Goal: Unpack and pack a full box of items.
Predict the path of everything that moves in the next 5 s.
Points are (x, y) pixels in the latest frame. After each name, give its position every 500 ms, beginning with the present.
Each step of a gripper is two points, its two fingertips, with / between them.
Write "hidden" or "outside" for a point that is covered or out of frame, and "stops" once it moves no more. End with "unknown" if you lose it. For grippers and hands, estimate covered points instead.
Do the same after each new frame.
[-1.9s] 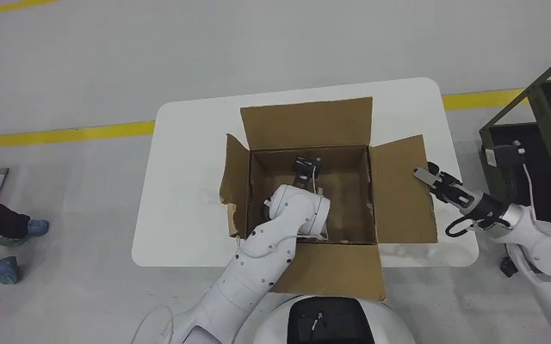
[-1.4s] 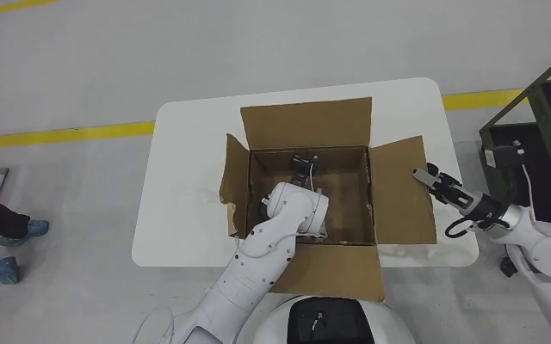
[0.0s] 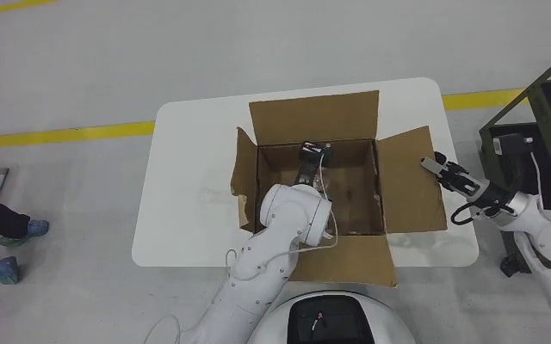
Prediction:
open cardboard box: (325, 187) (335, 181) stops
clear plastic water bottle: (313, 194) (310, 169) (236, 166) (196, 182) (218, 202) (220, 204) (222, 207) stops
robot's left gripper: (301, 188)/(325, 197) (298, 166)/(327, 175) (222, 141)/(255, 143) (172, 186)/(201, 184) (206, 201)/(230, 202) (206, 201)/(230, 202) (208, 206)/(232, 208) (209, 213)/(232, 215) (189, 207)/(241, 209) (174, 190)/(232, 189) (173, 190)/(231, 190)
robot's right gripper: (420, 160)/(420, 160) (433, 149)/(433, 149) (465, 132)/(469, 124) (416, 161)/(434, 129) (388, 153)/(389, 152) (357, 168)/(357, 168) (353, 168)/(353, 168) (340, 181)/(341, 181) (325, 184)/(343, 176) (313, 191)/(358, 174) (303, 200)/(352, 185)

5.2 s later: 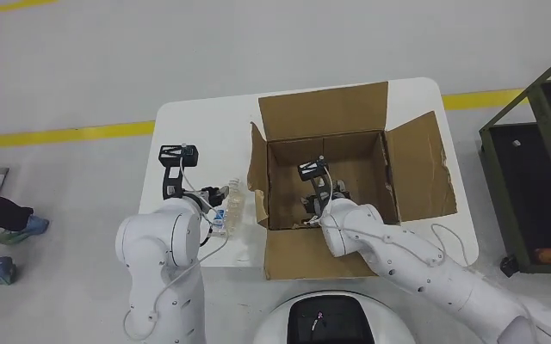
open cardboard box: (337, 180) (338, 183) (342, 187) (342, 187) (342, 187) (342, 187) (342, 187) (342, 187) (338, 186) (330, 183) (326, 180)
small white spray bottle: (323, 201) hidden hidden (333, 171) (334, 164) (385, 131) (472, 127) (487, 175) (464, 206) hidden (389, 217)
robot's right gripper: (299, 201)/(345, 188) (295, 203)/(341, 191) (310, 194)/(324, 190) (320, 162)/(329, 159) (329, 156)/(338, 154) (377, 107)/(388, 105) (491, 103)/(503, 104) (488, 171)/(500, 172) (446, 200)/(456, 200) (431, 201)/(440, 201) (418, 197)/(447, 194)

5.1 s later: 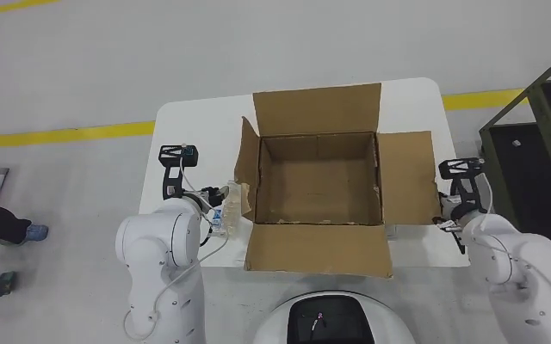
open cardboard box: (325, 180) (325, 180) (325, 180) (314, 177) (304, 174) (296, 172) (296, 172) (296, 172) (300, 171) (303, 170) (306, 169)
robot's left gripper: (173, 190)/(231, 190) (173, 190)/(231, 190) (173, 190)/(231, 190) (173, 190)/(231, 190) (173, 190)/(231, 190) (173, 190)/(231, 190) (166, 186)/(225, 184) (135, 167)/(204, 159) (198, 133)/(265, 152) (183, 135)/(243, 152) (149, 137)/(217, 147)
robot's right gripper: (419, 190)/(457, 188) (418, 172)/(468, 179) (443, 159)/(477, 179) (416, 167)/(434, 178) (386, 168)/(386, 168) (390, 153)/(416, 161) (373, 163)/(415, 170) (376, 163)/(384, 166) (384, 162)/(384, 163) (392, 158)/(392, 158) (394, 156)/(395, 156)

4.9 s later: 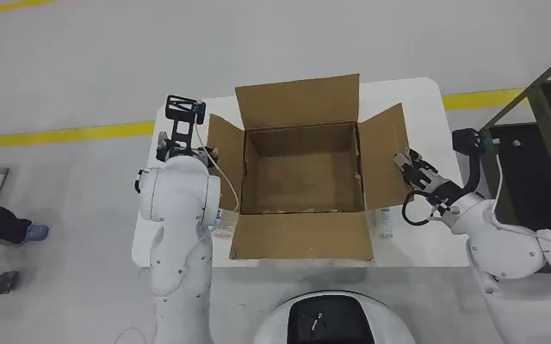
clear plastic water bottle: (225, 207) (225, 207) (225, 207) (225, 207) (225, 207) (226, 207) (228, 206) (227, 205) (225, 205) (203, 192) (177, 147)
robot's left gripper: (157, 141)/(220, 152) (126, 147)/(200, 157) (135, 193)/(199, 204) (144, 200)/(202, 214) (179, 202)/(226, 223) (191, 199)/(233, 223) (199, 208)/(241, 228) (200, 212)/(240, 230) (207, 218)/(230, 229) (196, 215)/(220, 223) (163, 172)/(194, 178)
robot's right gripper: (395, 156)/(395, 156) (395, 145)/(420, 147) (414, 137)/(453, 138) (408, 140)/(447, 141) (404, 142)/(443, 146) (401, 142)/(440, 146) (401, 141)/(439, 146) (400, 141)/(439, 146) (397, 143)/(427, 147) (378, 154)/(412, 160) (372, 157)/(376, 157)

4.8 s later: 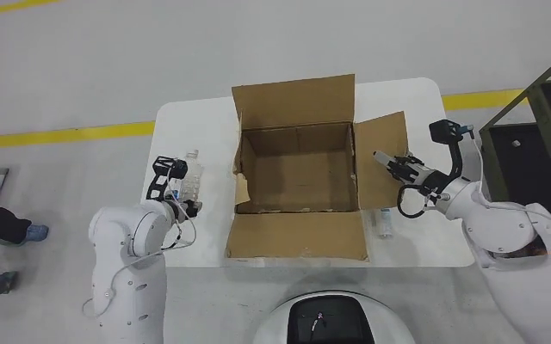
open cardboard box: (304, 169) (291, 168) (282, 167) (279, 167) (279, 166) (274, 169) (271, 170) (276, 170) (281, 171) stops
clear plastic water bottle: (187, 182) (181, 109) (245, 111) (273, 159) (268, 163) (248, 171) (247, 178) (246, 181) (246, 183) stops
robot's left gripper: (174, 199)/(202, 205) (164, 120)/(201, 129) (237, 133)/(269, 146) (262, 176)/(289, 188) (259, 183)/(285, 190) (237, 190)/(262, 188) (223, 193)/(265, 188) (218, 184)/(265, 183) (215, 169)/(266, 174) stops
robot's right gripper: (372, 154)/(394, 158) (365, 152)/(365, 152) (362, 149)/(362, 149) (360, 146)/(360, 146) (360, 146)/(360, 146) (357, 150)/(357, 150) (359, 155)/(359, 155) (364, 162)/(364, 162) (393, 142)/(438, 146) (409, 190)/(459, 194) (411, 208)/(412, 208)

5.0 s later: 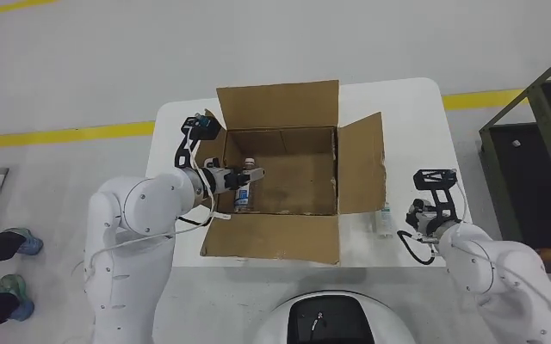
small white spray bottle: (384, 216) (384, 216) (386, 211) (388, 206) (431, 151) (381, 155) (332, 159) (302, 167) (294, 175) (285, 179) (279, 180)
robot's left gripper: (216, 169)/(266, 173) (216, 169)/(266, 173) (216, 169)/(266, 173) (216, 169)/(266, 173) (200, 156)/(254, 162) (161, 159)/(216, 158) (154, 169)/(208, 163) stops
robot's right gripper: (411, 208)/(412, 208) (372, 215)/(417, 214) (370, 216)/(400, 215) (382, 211)/(393, 210) (421, 155)/(433, 159) (361, 152)/(371, 153) (305, 167)/(316, 165) (298, 171)/(309, 170) (289, 181)/(299, 181) (272, 175)/(305, 176) (314, 129)/(356, 138)

